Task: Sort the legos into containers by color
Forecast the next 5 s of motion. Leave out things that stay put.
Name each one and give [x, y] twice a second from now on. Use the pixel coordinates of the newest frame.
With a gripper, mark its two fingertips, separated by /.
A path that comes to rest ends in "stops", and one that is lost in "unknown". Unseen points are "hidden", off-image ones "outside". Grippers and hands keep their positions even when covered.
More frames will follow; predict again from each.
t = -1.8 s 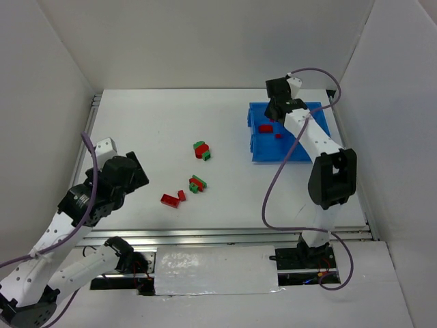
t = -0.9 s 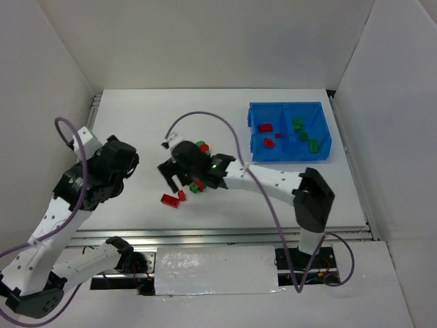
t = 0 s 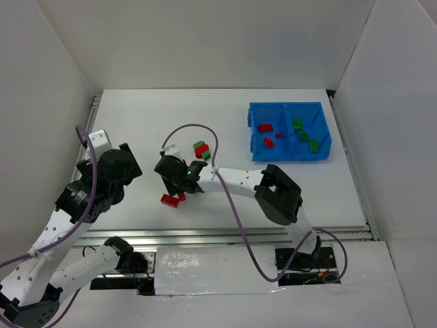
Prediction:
small red lego brick: [182, 195] [182, 195] hidden [274, 113] hidden hidden [276, 124] stops
long red lego brick: [170, 200] [170, 200] [170, 200] [170, 200] [170, 200] [170, 200] [171, 202] [168, 201] [183, 182] [198, 170] [223, 154]
robot's left gripper: [104, 173]/[131, 162] [105, 173]/[131, 162] [105, 173]/[131, 162] [128, 175]/[152, 165] [143, 182]/[166, 174] [152, 195]/[173, 185] [159, 209]/[175, 197] [163, 205]/[170, 199] [184, 180]/[191, 173] [191, 179]/[198, 172] [186, 177]/[204, 163]
robot's right gripper: [172, 190]/[184, 185] [179, 194]/[184, 191] [188, 177]/[193, 176] [272, 110]/[278, 111] [262, 115]/[283, 121] [237, 135]/[260, 137] [233, 147]/[256, 147] [215, 171]/[235, 169] [193, 187]/[206, 183] [189, 180]/[201, 177] [196, 173]/[200, 172]

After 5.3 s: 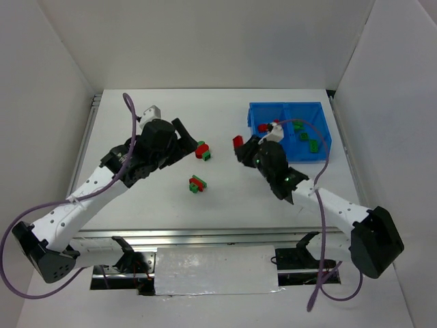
long red lego brick: [238, 144] [276, 134] [269, 136] [263, 135] stops
long green lego plate: [199, 181] [199, 181] hidden hidden hidden [197, 192] [206, 180] [205, 177] [206, 183] [207, 192] [209, 195]
curved red lego brick: [197, 184] [197, 184] [197, 184] [197, 184] hidden [195, 196] hidden [203, 180] [203, 187] [203, 197] [202, 195]
small green lego brick: [193, 188] [193, 188] [193, 188] [193, 188] hidden [194, 198] hidden [199, 184] [199, 192] [198, 202] hidden
robot's left gripper: [175, 155]/[196, 143] [169, 171]/[193, 166] [153, 180]/[175, 169] [134, 184]/[155, 170] [133, 187]/[155, 173] [183, 187]/[199, 178] [201, 188]/[209, 184] [202, 187]/[209, 185] [202, 181]/[207, 186] [205, 195]/[205, 202] [205, 196]/[205, 204]
robot's right gripper: [237, 148]/[242, 149] [268, 122]/[283, 130] [215, 159]/[233, 154] [188, 187]/[203, 175] [193, 191]/[202, 183] [188, 199]/[197, 188] [194, 190]/[204, 180] [192, 198]/[207, 180] [214, 200]/[221, 181] [210, 202]/[211, 189] [212, 198]/[212, 198]

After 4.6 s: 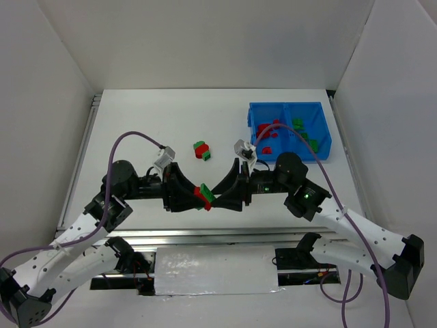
long green lego plate: [208, 193] [209, 196] [213, 170] [282, 131] [296, 125] [303, 127] [305, 131] stops
curved red lego brick: [203, 197] [202, 194] [199, 181] [186, 176] [187, 177] [192, 184] [197, 190] [199, 190] [198, 186] [199, 185] [205, 179]
small green lego brick: [199, 203] hidden [196, 182] hidden hidden hidden [194, 196] [195, 197] [192, 189] stops
robot's left gripper: [205, 195]/[205, 203] [205, 194]/[205, 202] [202, 179]/[207, 183] [181, 174]/[190, 174] [182, 175]/[191, 176] [191, 178]/[197, 180] [198, 187]/[199, 195] [201, 187]/[202, 195] [199, 181]/[202, 198] [194, 180]/[198, 193] [196, 183]/[197, 191]
robot's right gripper: [211, 202]/[211, 191] [213, 197]/[213, 197] [211, 175]/[211, 175] [284, 137]/[284, 137] [305, 119]/[314, 130] [248, 128]/[259, 133] [215, 199]/[212, 188] [203, 202]/[200, 192] [199, 199]/[197, 192] [200, 195]/[199, 188] [200, 196]/[198, 189]

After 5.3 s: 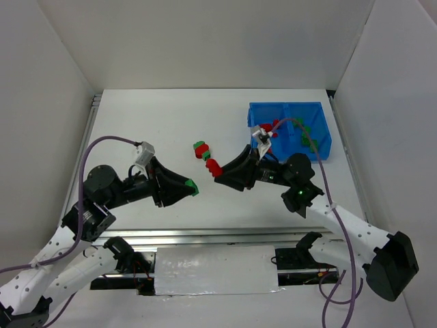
curved red lego brick: [214, 167] [256, 129] [275, 135] [278, 149] [278, 149] [278, 149] [278, 149] [278, 149] [278, 149] hidden hidden
small green lego brick: [192, 187] [181, 181] [179, 176] [189, 177] [200, 177] [225, 164] [267, 143] [303, 125] hidden [299, 123] [299, 123]
robot's left gripper: [191, 181]/[195, 188] [178, 173]/[185, 177] [173, 173]/[181, 176] [189, 173]/[196, 171] [194, 176]/[200, 171] [193, 175]/[200, 169] [142, 169]/[163, 158] [150, 177]/[173, 170] [175, 158]/[197, 156] [193, 143]/[210, 152] [195, 136]/[211, 147]
robot's right gripper: [215, 178]/[215, 172] [262, 122]/[269, 124] [260, 126]/[279, 133] [214, 187]/[225, 167] [195, 183]/[209, 167] [190, 176]/[194, 171] [274, 120]/[279, 122] [295, 116]/[312, 129] [254, 132]/[273, 138] [246, 158]/[263, 159] [242, 166]/[258, 165]

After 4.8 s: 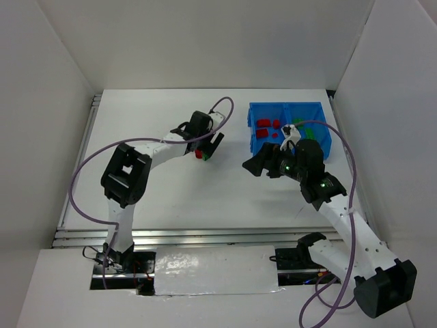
oval red lego brick: [201, 150] [200, 151] [199, 155] [200, 157] [204, 160] [207, 164] [209, 166] [215, 172] [224, 185] [222, 191] [221, 192]
square green lego brick: [206, 156] [204, 156] [204, 159] [206, 160] [210, 160] hidden hidden [223, 169] [233, 180] [232, 185] [231, 185]
flat green lego piece: hidden hidden hidden hidden hidden hidden [203, 165] [207, 171] [215, 184] [213, 193] [212, 195]
robot's left gripper: [195, 138]/[211, 149] [195, 140]/[210, 151] [195, 146]/[207, 151] [192, 152]/[205, 155] [198, 155]/[212, 153] [203, 159]/[217, 155] [201, 160]/[216, 156] [200, 159]/[221, 158] [211, 180]/[217, 193] [214, 182]/[217, 194] [218, 187]/[219, 193]
robot's right gripper: [243, 164]/[259, 164] [242, 165]/[258, 165] [240, 167]/[256, 166] [231, 174]/[245, 176] [210, 174]/[225, 179] [206, 165]/[219, 167] [206, 164]/[212, 165] [210, 173]/[213, 172] [223, 189]/[223, 184] [220, 197]/[219, 192] [219, 196]/[218, 191]

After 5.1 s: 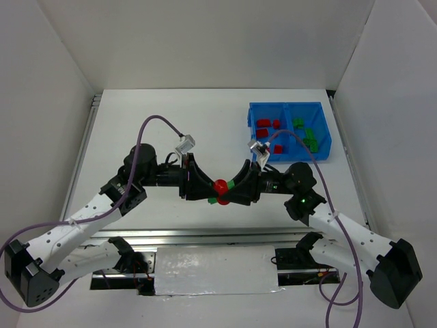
oval red lego brick: [221, 192] [220, 191] [219, 191] [219, 191] [216, 187] [209, 183] [207, 186] [210, 188] [212, 193] [211, 194] [215, 191]
square green lego brick: [231, 185] [229, 186] [228, 186] [232, 185] [251, 165] [299, 124] [306, 135] [299, 130] stops
flat green lego piece: [212, 195] [211, 194] [210, 194] [209, 194] [208, 191] [202, 188] [200, 191] [202, 193] [203, 197] [202, 196] [204, 192]
robot's left gripper: [217, 187]/[219, 193] [215, 187]/[216, 193] [215, 187]/[216, 193] [215, 187]/[216, 194] [211, 183]/[215, 189] [203, 181]/[208, 185] [200, 183]/[206, 187] [205, 184]/[208, 190] [208, 189]/[209, 196] [207, 188]/[209, 196] [203, 185]/[206, 200]
robot's right gripper: [219, 196]/[218, 191] [229, 197]/[230, 183] [226, 193]/[226, 183] [229, 187]/[229, 182] [248, 167]/[249, 164] [308, 117]/[312, 122] [304, 108]/[319, 124] [225, 169]/[230, 159] [212, 197]/[210, 183] [212, 197]/[211, 190] [216, 194]/[215, 187]

